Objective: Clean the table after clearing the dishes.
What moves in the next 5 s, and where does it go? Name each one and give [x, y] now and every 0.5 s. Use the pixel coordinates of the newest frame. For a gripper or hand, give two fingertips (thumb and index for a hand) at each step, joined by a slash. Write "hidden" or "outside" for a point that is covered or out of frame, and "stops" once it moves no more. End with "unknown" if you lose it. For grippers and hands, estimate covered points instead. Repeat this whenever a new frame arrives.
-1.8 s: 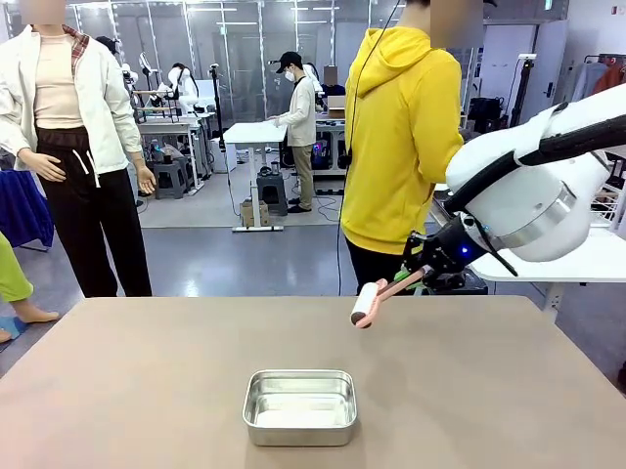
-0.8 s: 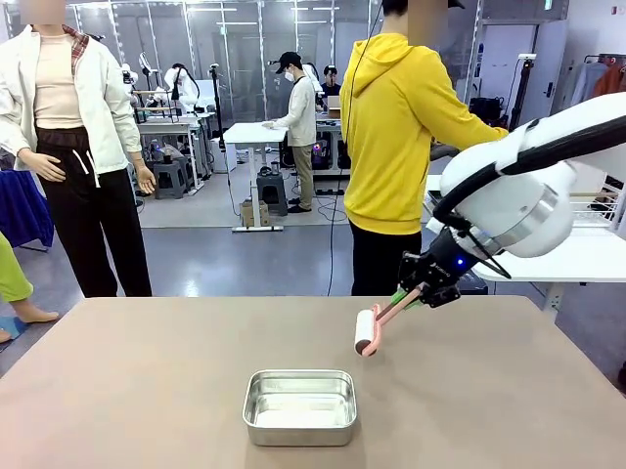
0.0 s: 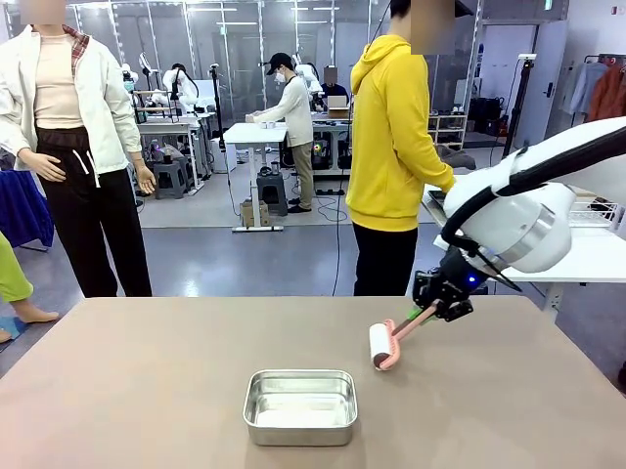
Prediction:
pink lint roller: [393, 340] [461, 342] [496, 343] [521, 342] [529, 336] [538, 331] [521, 320] [466, 300] [412, 281] [363, 308] [317, 347]
hand (right hand of person in yellow) on the left: [463, 189]/[468, 195] [468, 196]/[462, 201] [467, 170]/[466, 175] [473, 150]/[475, 155] [489, 140]/[492, 146] [505, 131]/[508, 137] [516, 129]/[520, 135] [521, 139]/[525, 146] [525, 149]/[530, 156] [509, 165]/[512, 172] [487, 182]/[488, 190]
robot's right gripper: [421, 323]/[413, 318] [495, 323]/[485, 319] [535, 320]/[525, 317] [554, 311]/[543, 310] [564, 298]/[552, 298] [565, 298]/[552, 299] [565, 298]/[552, 299] [552, 288]/[540, 289] [456, 239]/[449, 245] [316, 277]/[314, 286] [300, 312]/[300, 320]

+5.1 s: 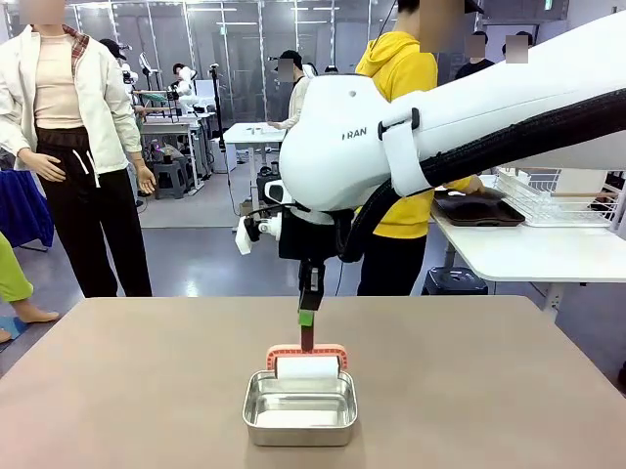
pink lint roller: [307, 355] [316, 382] [314, 385] [313, 384] [314, 386] [314, 390] stops
hand (right hand of person in yellow) on the left: [482, 186]/[483, 193] outside outside outside outside outside outside outside outside outside [424, 234]/[411, 239]
robot's right gripper: [305, 317]/[305, 325] [305, 346]/[304, 354] [297, 349]/[295, 362] [299, 334]/[294, 361] [303, 319]/[296, 349] [309, 313]/[303, 343] [310, 314]/[303, 344] [310, 314]/[303, 344] [312, 313]/[304, 342] [406, 281]/[390, 272] [548, 286]/[534, 250]

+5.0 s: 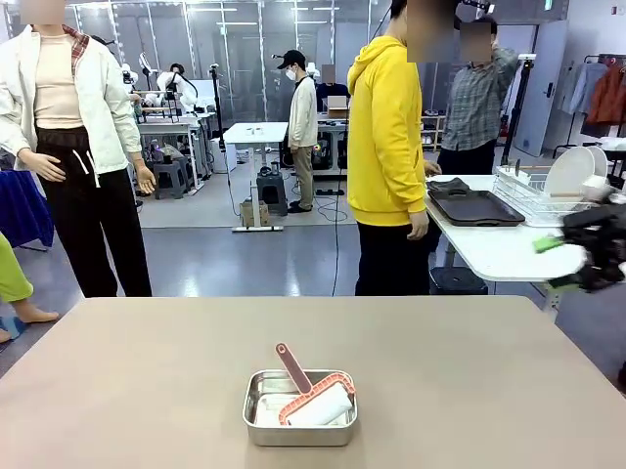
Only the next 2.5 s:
hand (right hand of person in yellow) on the left: [424, 234]/[411, 239] [419, 234]/[405, 239] [350, 253]/[341, 261] [310, 264]/[303, 273] [276, 274]/[272, 283] [270, 283]/[265, 293]
hand (left hand of person in yellow) on the right: [437, 167]/[440, 174] [438, 170]/[437, 179] [398, 213]/[400, 220] [386, 245]/[388, 253] [381, 275]/[383, 283] [389, 290]/[393, 299]
robot's right gripper: [548, 286]/[534, 250] outside stops

